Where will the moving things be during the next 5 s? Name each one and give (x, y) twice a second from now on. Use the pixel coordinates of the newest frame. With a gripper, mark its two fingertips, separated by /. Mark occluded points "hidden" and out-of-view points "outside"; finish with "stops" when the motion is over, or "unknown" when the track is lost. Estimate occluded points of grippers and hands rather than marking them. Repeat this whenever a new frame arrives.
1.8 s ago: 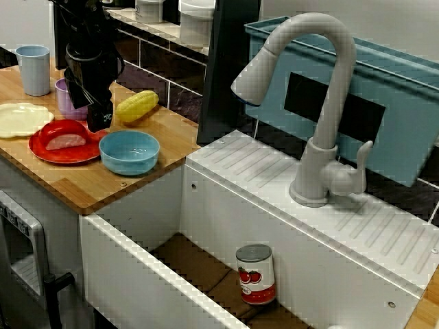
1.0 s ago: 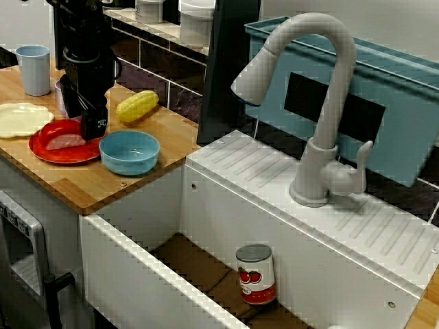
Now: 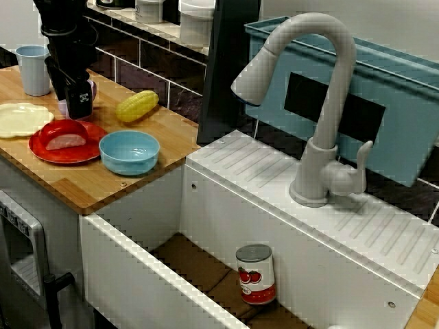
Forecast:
red and white toy food wedge: (64, 135) (64, 135) (64, 135) (64, 135) (64, 135) (65, 136) (66, 136) (67, 129) (69, 118) (73, 94) (77, 66)
black robot gripper: (80, 117)/(64, 98) (78, 121)/(62, 101) (75, 125)/(60, 104) (73, 129)/(58, 108) (70, 134)/(58, 113) (69, 139)/(58, 120) (67, 144)/(58, 126) (67, 139)/(59, 122) (68, 127)/(60, 110) (73, 102)/(64, 86) (76, 74)/(67, 60)

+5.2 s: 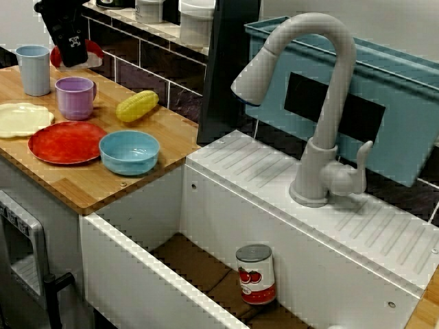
red and white toy food wedge: (77, 56) (95, 77) (113, 98) (127, 117) (128, 132) (128, 146) stops
black robot gripper: (76, 64)/(67, 50) (94, 87)/(85, 73) (112, 111)/(103, 95) (127, 131)/(117, 114) (127, 139)/(116, 118) (127, 147)/(115, 122) (118, 132)/(104, 109) (103, 110)/(87, 90) (97, 101)/(80, 80) (97, 100)/(81, 79) (94, 97)/(76, 76)

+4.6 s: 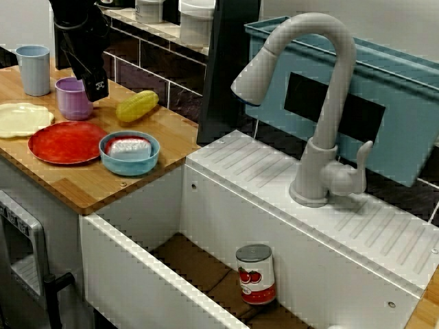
purple cup: (75, 99) (75, 99) (75, 99) (75, 99) (75, 99) (75, 99) (75, 99) (75, 100) (78, 95) (79, 84) (78, 74)
black robot gripper: (97, 99)/(81, 79) (93, 97)/(75, 75) (88, 94)/(68, 71) (85, 96)/(65, 70) (84, 99)/(65, 71) (86, 105)/(65, 72) (87, 115)/(70, 85) (85, 121)/(74, 99) (84, 117)/(78, 101) (84, 103)/(79, 90) (83, 93)/(77, 80)

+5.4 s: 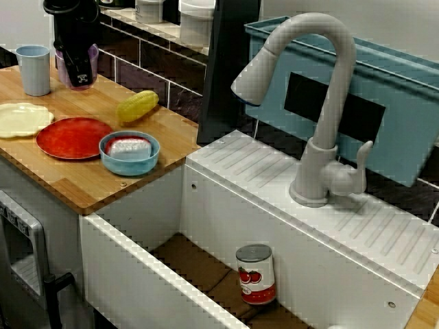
purple cup: (77, 66) (94, 72) (111, 77) (127, 80) (142, 82) (140, 90) (144, 94) (145, 97) (142, 104) (140, 110) (139, 115)
black robot gripper: (82, 85)/(76, 71) (99, 91)/(93, 77) (116, 96)/(110, 83) (132, 100)/(126, 86) (147, 102)/(141, 88) (146, 109)/(140, 95) (149, 114)/(143, 100) (149, 117)/(143, 103) (146, 125)/(140, 110) (144, 132)/(139, 117) (145, 136)/(137, 117)

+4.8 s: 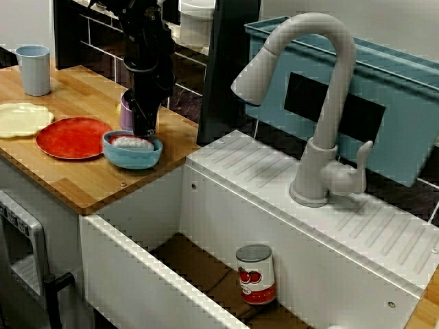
black robot gripper: (144, 136)/(139, 121) (146, 136)/(135, 113) (143, 138)/(132, 113) (139, 130)/(128, 106) (132, 118)/(122, 96) (120, 105)/(108, 84) (103, 104)/(90, 82) (92, 109)/(76, 84) (99, 118)/(80, 91) (100, 116)/(83, 91) (101, 114)/(85, 91)

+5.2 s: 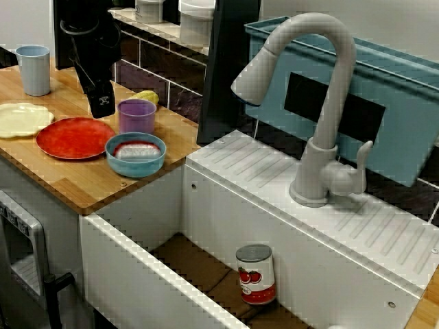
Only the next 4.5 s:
black robot gripper: (104, 116)/(87, 93) (110, 94)/(89, 74) (119, 88)/(91, 69) (116, 91)/(92, 72) (114, 95)/(94, 76) (111, 101)/(94, 80) (102, 114)/(88, 92) (99, 122)/(87, 103) (104, 128)/(93, 112) (103, 135)/(94, 118)

